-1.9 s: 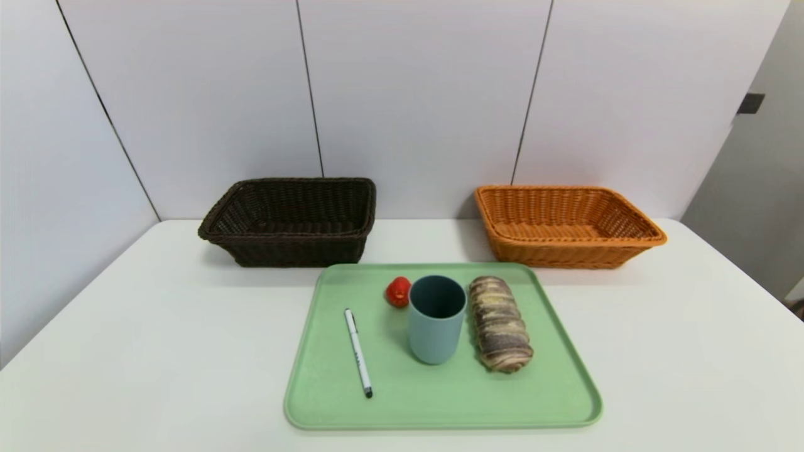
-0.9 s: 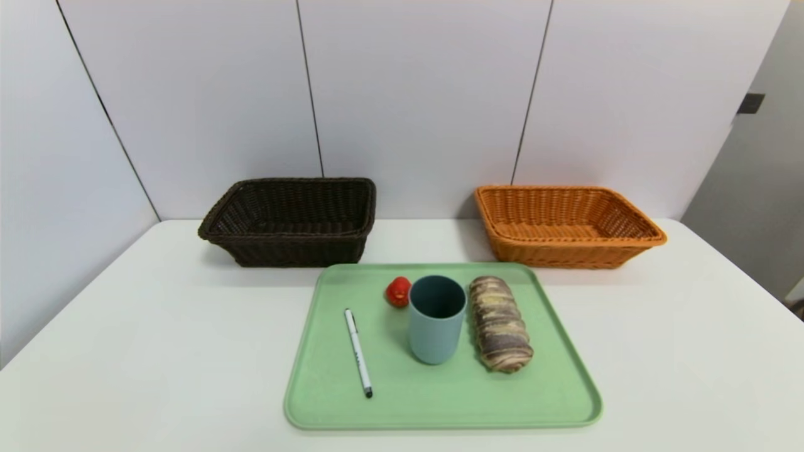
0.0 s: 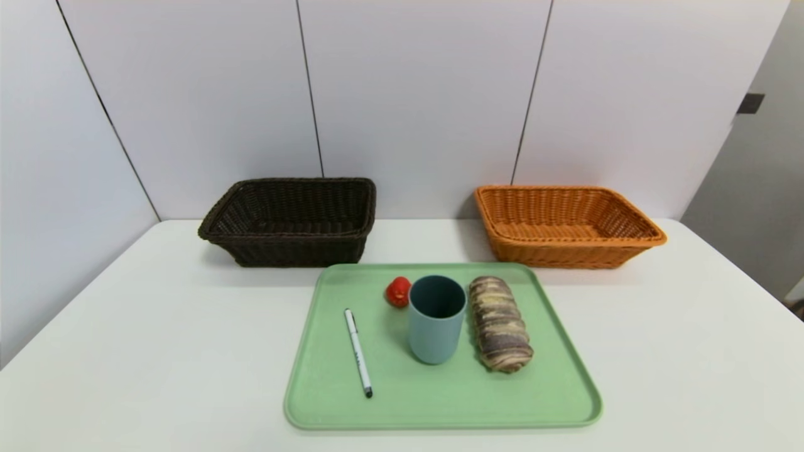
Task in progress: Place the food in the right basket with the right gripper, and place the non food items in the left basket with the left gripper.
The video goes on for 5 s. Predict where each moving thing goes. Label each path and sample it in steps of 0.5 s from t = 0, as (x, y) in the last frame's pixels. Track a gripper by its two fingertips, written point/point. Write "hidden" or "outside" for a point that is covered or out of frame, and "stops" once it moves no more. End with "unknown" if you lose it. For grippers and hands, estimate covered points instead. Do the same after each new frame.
robot's left gripper: outside outside/(69, 370) (112, 284)/(177, 299) (234, 279)/(286, 317) (310, 300)/(369, 329) (330, 311)/(395, 315) (327, 317)/(391, 319) (315, 316)/(380, 323) (317, 316)/(381, 324) (319, 328)/(383, 333) (322, 340)/(388, 342)
robot's right gripper: outside (799, 401)/outside (724, 328)/(780, 300) (671, 339)/(705, 293) (666, 343)/(700, 296) (666, 342)/(702, 296) (667, 341)/(702, 296) (667, 344)/(704, 300) (666, 349)/(703, 305) stops

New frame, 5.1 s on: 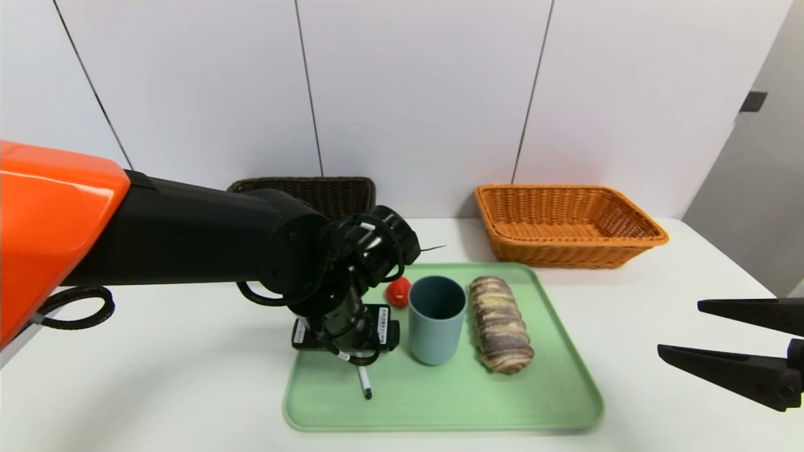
white pen: (358, 353) (358, 353) (358, 353) (358, 353) (349, 343) (334, 327) (312, 283) (286, 232) (261, 181) (269, 183) (271, 192)
robot's left gripper: (321, 342)/(388, 343) (319, 346)/(386, 345) (319, 352)/(386, 352) (328, 352)/(377, 352) (352, 351)/(354, 351) (343, 332)/(345, 332) (295, 248)/(296, 248) (259, 193)/(260, 194) (261, 183)/(262, 184) (275, 178)/(276, 179) (273, 190)/(276, 196)
robot's right gripper: (662, 353)/(699, 309) (662, 353)/(699, 310) (663, 354)/(699, 310) (662, 354)/(699, 310) (663, 354)/(699, 310) (664, 355)/(700, 311) (665, 355)/(701, 311) (666, 350)/(703, 306) (676, 339)/(708, 292) (682, 342)/(713, 294) (685, 347)/(717, 298)

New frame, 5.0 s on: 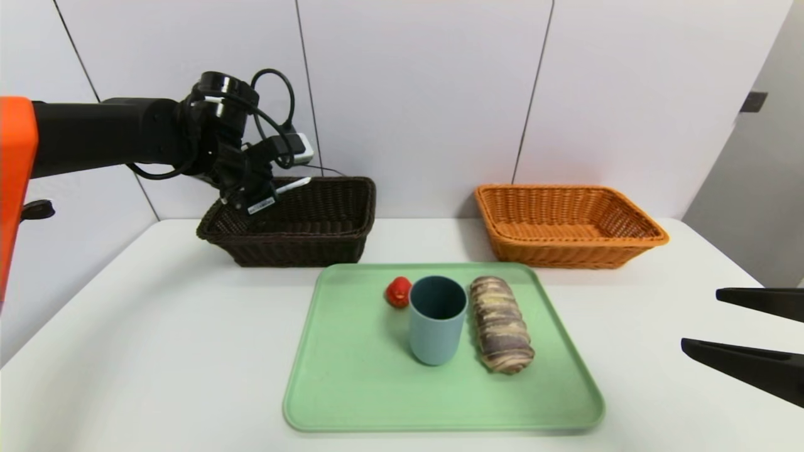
white pen: (271, 192) (275, 231) stops
robot's left gripper: (273, 190)/(276, 196) (268, 180)/(284, 208) (254, 148)/(294, 172) (269, 191)/(322, 208) (305, 271)/(356, 310) (340, 308)/(388, 371) (367, 300)/(416, 358) (406, 304)/(454, 361) (423, 298)/(470, 349) (435, 295)/(476, 335) (439, 295)/(471, 325)
robot's right gripper: (685, 347)/(717, 298) (688, 349)/(720, 300) (695, 350)/(727, 303) (705, 351)/(735, 302) (714, 363)/(743, 311) (733, 361)/(746, 298) (756, 350)/(747, 272) (745, 359)/(736, 280) stops

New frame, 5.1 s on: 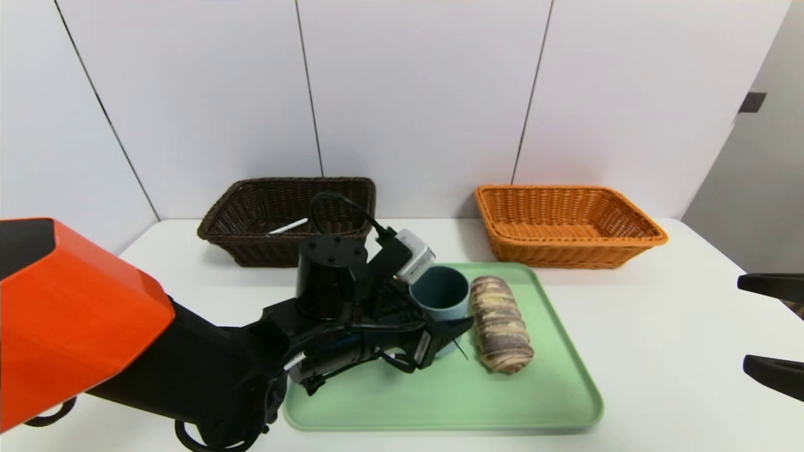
teal cup: (438, 311) (397, 235) (322, 159) (320, 178) (322, 198) (324, 208) stops
robot's left gripper: (438, 288)/(470, 318) (395, 212)/(431, 232) (317, 145)/(350, 155) (309, 161)/(338, 169) (316, 185)/(347, 193) (312, 188)/(349, 196) (278, 131)/(325, 140) (269, 160)/(321, 165) (323, 221)/(387, 231) (366, 270)/(432, 282) (379, 282)/(439, 291)
robot's right gripper: (744, 364)/(737, 286) (748, 368)/(742, 289) (751, 373)/(744, 293) (744, 373)/(739, 295) (738, 377)/(735, 300) (738, 381)/(735, 303) (740, 385)/(738, 307) (738, 388)/(736, 310) (735, 389)/(734, 311) (733, 395)/(733, 316) (738, 407)/(737, 325)

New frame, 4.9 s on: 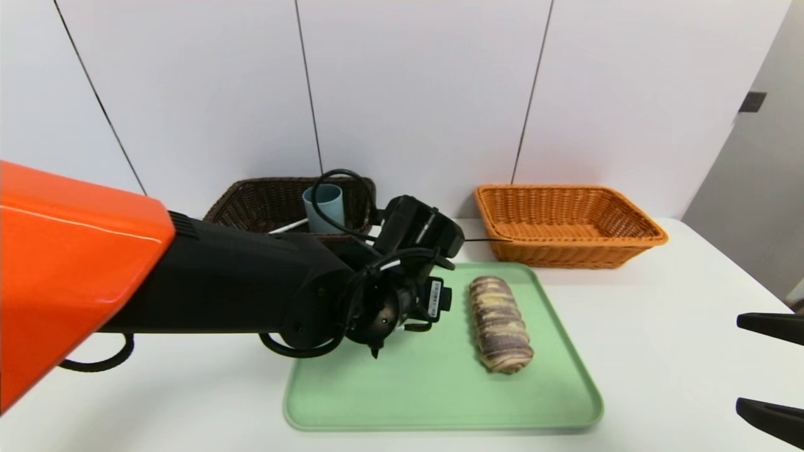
robot's left gripper: (378, 281)/(439, 290) (374, 281)/(430, 289) (370, 285)/(424, 292) (381, 288)/(411, 292) (381, 272)/(405, 274) (335, 196)/(362, 201) (243, 149)/(267, 151) (233, 188)/(254, 190) (241, 203)/(262, 205) (231, 193)/(271, 196) (218, 162)/(273, 166)
robot's right gripper: (736, 406)/(736, 324) (741, 414)/(740, 331) (741, 414)/(740, 331) (740, 412)/(739, 329) (739, 410)/(739, 327) (743, 410)/(741, 327) (744, 415)/(742, 330) (741, 418)/(740, 333) (738, 416)/(739, 334) (738, 413)/(739, 331) (725, 376)/(729, 305)

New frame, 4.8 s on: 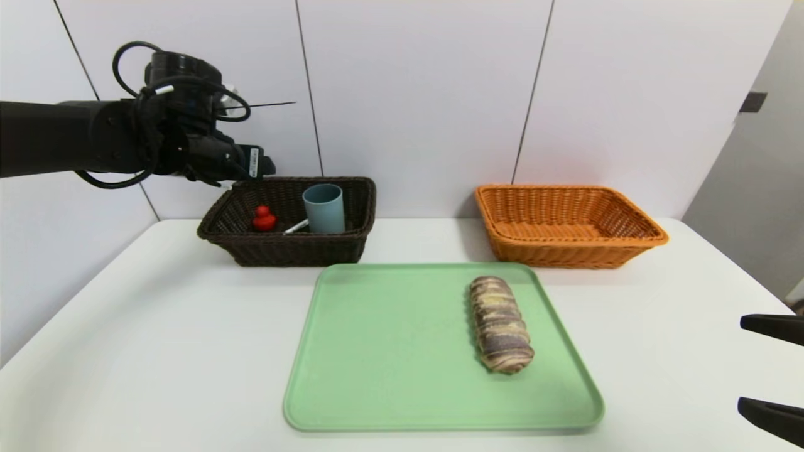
striped bread loaf: (500, 324) (500, 324) (500, 324) (500, 324) (500, 324) (500, 324) (500, 324) (501, 324) (502, 322) (506, 307) (514, 285)
robot's left gripper: (224, 168)/(272, 170) (207, 163)/(272, 171) (183, 221)/(255, 243) (184, 223)/(255, 257) (147, 195)/(219, 237) (130, 198)/(202, 245) (125, 197)/(197, 244) (140, 181)/(204, 230) (142, 183)/(206, 232) (138, 182)/(202, 232) (134, 180)/(198, 230)
robot's right gripper: (737, 404)/(739, 325) (675, 340)/(688, 284) (584, 302)/(614, 265) (531, 291)/(579, 267) (493, 302)/(549, 288) (479, 313)/(537, 301) (469, 305)/(528, 298) (468, 315)/(526, 306) (483, 317)/(508, 313) (497, 299)/(502, 298) (512, 258)/(517, 258)

